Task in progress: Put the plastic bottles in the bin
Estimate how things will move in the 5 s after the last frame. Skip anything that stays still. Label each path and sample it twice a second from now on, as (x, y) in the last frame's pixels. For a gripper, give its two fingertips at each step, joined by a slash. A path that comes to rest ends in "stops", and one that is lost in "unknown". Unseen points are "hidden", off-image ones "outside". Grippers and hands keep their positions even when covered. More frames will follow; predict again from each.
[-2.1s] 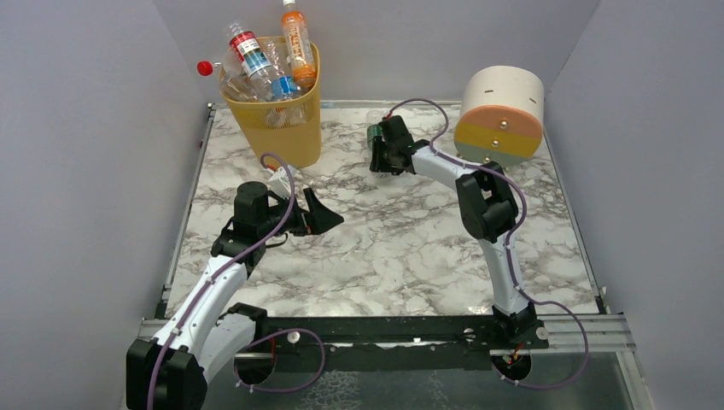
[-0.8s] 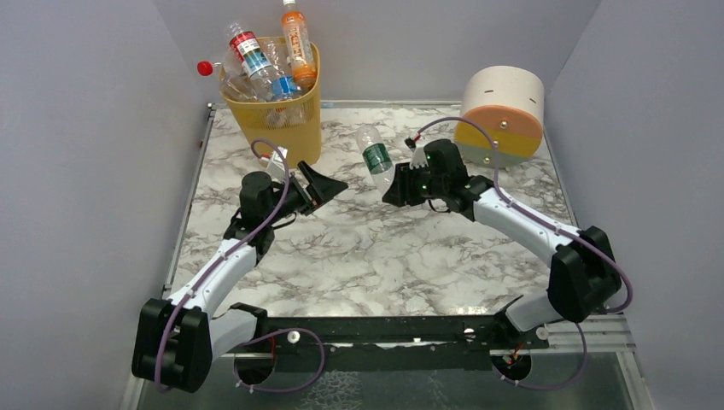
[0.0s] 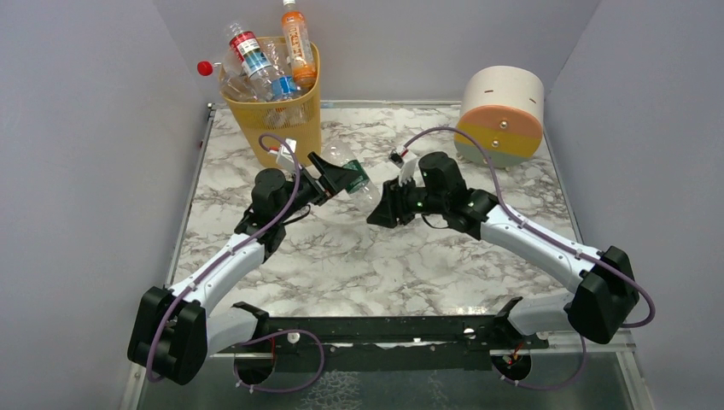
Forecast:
clear plastic bottle with green label: (354, 179) (351, 185) (340, 146) (329, 104) (313, 74) (293, 55) (291, 56) (291, 60) (291, 65) stops
left gripper: (311, 154)/(361, 174) (307, 154)/(356, 172) (303, 114)/(344, 133) (298, 71)/(332, 91) (288, 43)/(318, 57) (274, 27)/(300, 29) (271, 27)/(298, 27) (271, 31)/(298, 31) (266, 34)/(297, 34) (259, 33)/(294, 36) (254, 27)/(285, 38)
right gripper: (366, 221)/(382, 211) (363, 227)/(379, 217) (369, 221)/(388, 221) (376, 213)/(398, 224) (379, 213)/(403, 229) (380, 219)/(403, 235) (378, 221)/(401, 236) stops

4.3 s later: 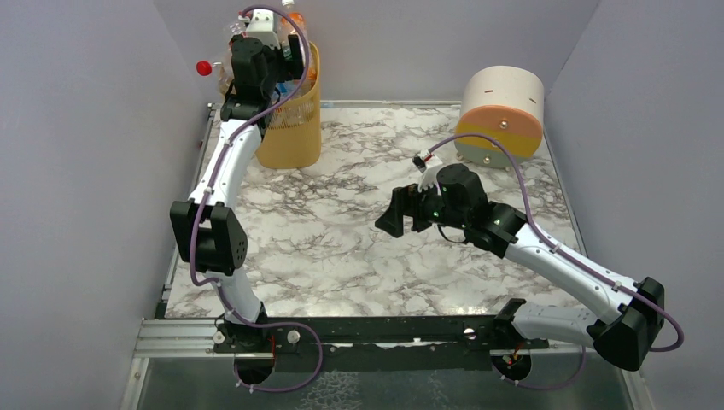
left gripper: (260, 35)/(297, 35) (255, 29)/(288, 37) (250, 24)/(278, 39) (248, 29)/(276, 51) (278, 120)/(303, 143) (288, 159)/(313, 179) (266, 173)/(304, 183) (247, 183)/(295, 184) (239, 179)/(287, 179) (240, 186)/(288, 188) (239, 185)/(288, 187)
right gripper: (374, 223)/(398, 237) (374, 224)/(398, 238) (374, 225)/(398, 238) (374, 223)/(396, 236) (383, 206)/(396, 219) (423, 196)/(433, 208) (441, 190)/(473, 198) (456, 182)/(507, 189) (462, 177)/(514, 186) (457, 190)/(509, 191) (457, 189)/(510, 190)

